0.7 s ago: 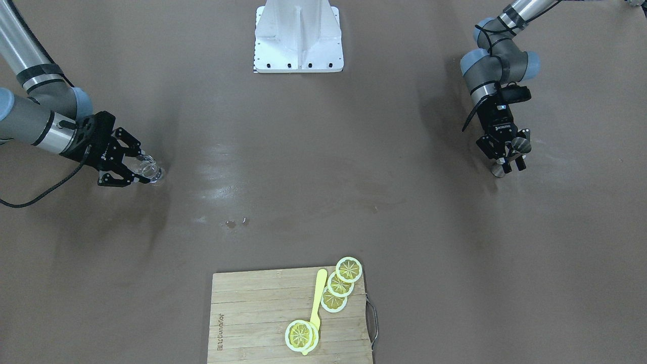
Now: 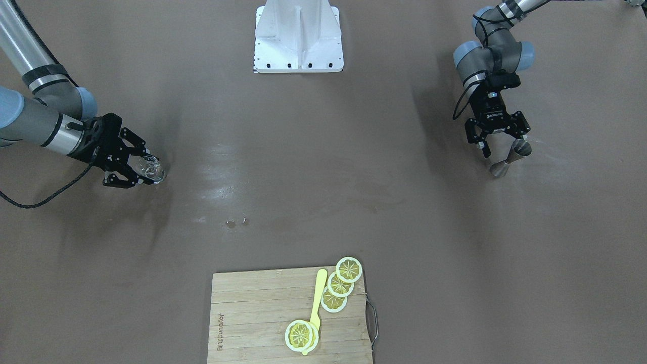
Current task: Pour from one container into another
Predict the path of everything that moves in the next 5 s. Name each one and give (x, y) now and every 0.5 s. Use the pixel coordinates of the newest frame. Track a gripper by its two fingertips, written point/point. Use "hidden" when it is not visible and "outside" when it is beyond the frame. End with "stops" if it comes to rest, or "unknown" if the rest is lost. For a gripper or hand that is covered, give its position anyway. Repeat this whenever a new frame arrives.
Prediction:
robot's left gripper: (524, 152)/(490, 157) (521, 130)/(486, 133) (473, 103)/(438, 100) (423, 93)/(387, 90) (422, 112)/(385, 110) (456, 140)/(419, 138) (528, 158)/(490, 158) (600, 152)/(566, 158) outside/(619, 142) outside/(642, 127) outside/(640, 115)
robot's right gripper: (156, 162)/(152, 182) (158, 153)/(151, 185) (155, 152)/(145, 185) (118, 164)/(93, 202) (34, 193)/outside outside outside outside outside outside outside

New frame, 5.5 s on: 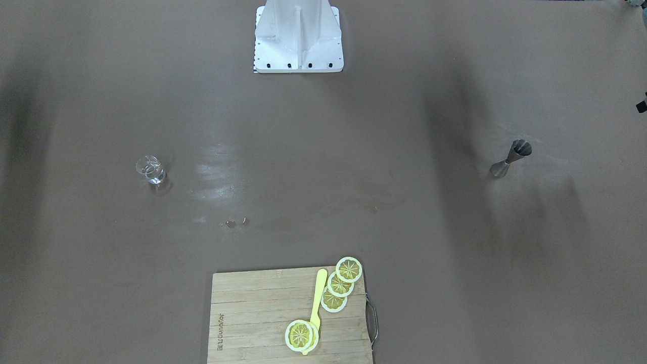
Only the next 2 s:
robot's left gripper: outside/(640, 110) outside/(642, 112) outside outside/(646, 105) outside/(646, 98)

